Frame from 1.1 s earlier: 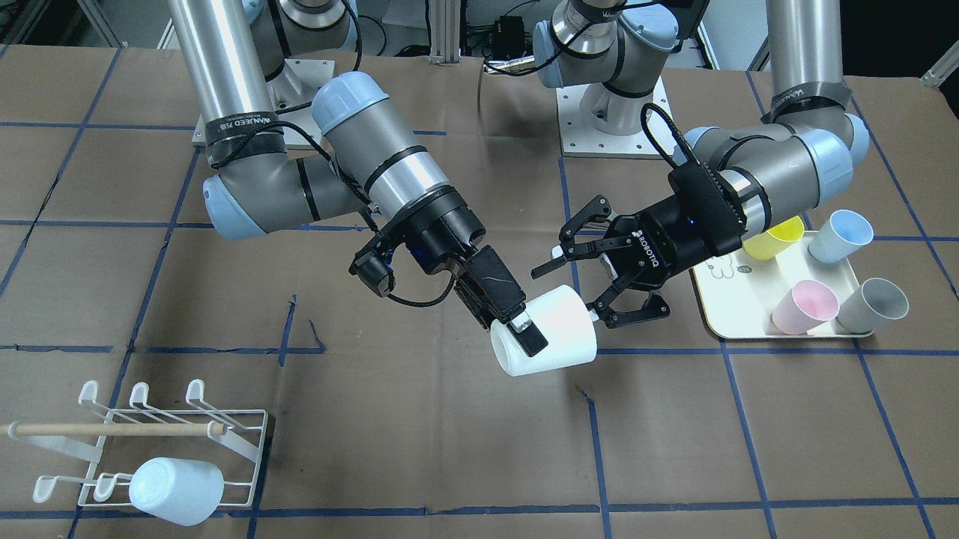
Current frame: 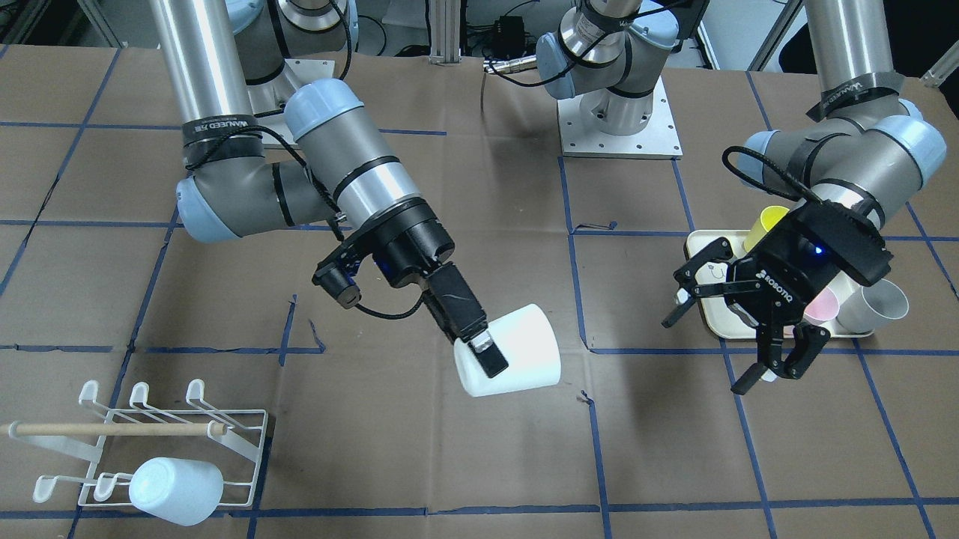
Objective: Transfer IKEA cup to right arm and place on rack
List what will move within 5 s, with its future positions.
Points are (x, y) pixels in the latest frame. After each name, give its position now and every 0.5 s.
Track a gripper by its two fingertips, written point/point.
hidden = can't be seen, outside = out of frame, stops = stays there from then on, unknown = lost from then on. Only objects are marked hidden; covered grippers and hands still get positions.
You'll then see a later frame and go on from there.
white cup: (508, 350) (407, 390) (239, 415) (121, 438) (73, 459) (25, 479) (17, 490) (42, 494) (67, 498) stops
robot's left gripper: (730, 389)/(667, 328) (758, 437)/(682, 398) (724, 403)/(649, 387) (694, 294)/(627, 289) (706, 236)/(636, 236) (702, 234)/(629, 233) (699, 236)/(627, 235) stops
robot's right gripper: (503, 370)/(494, 371) (342, 425)/(351, 426) (218, 426)/(205, 443) (99, 444)/(50, 462) outside outside (0, 513)/outside (28, 510)/outside (55, 497)/outside (40, 489)/outside (23, 441)/outside

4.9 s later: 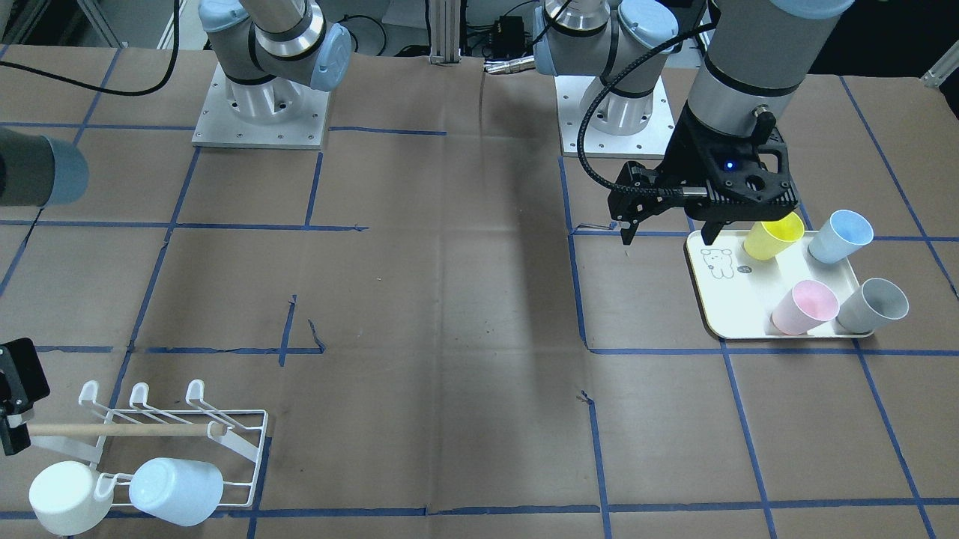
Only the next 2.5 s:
robot's right gripper: (12, 461)/outside (132, 345)/(56, 351) (263, 258)/(192, 265) (304, 208)/(232, 211) (300, 180)/(225, 183) (299, 180)/(225, 183)

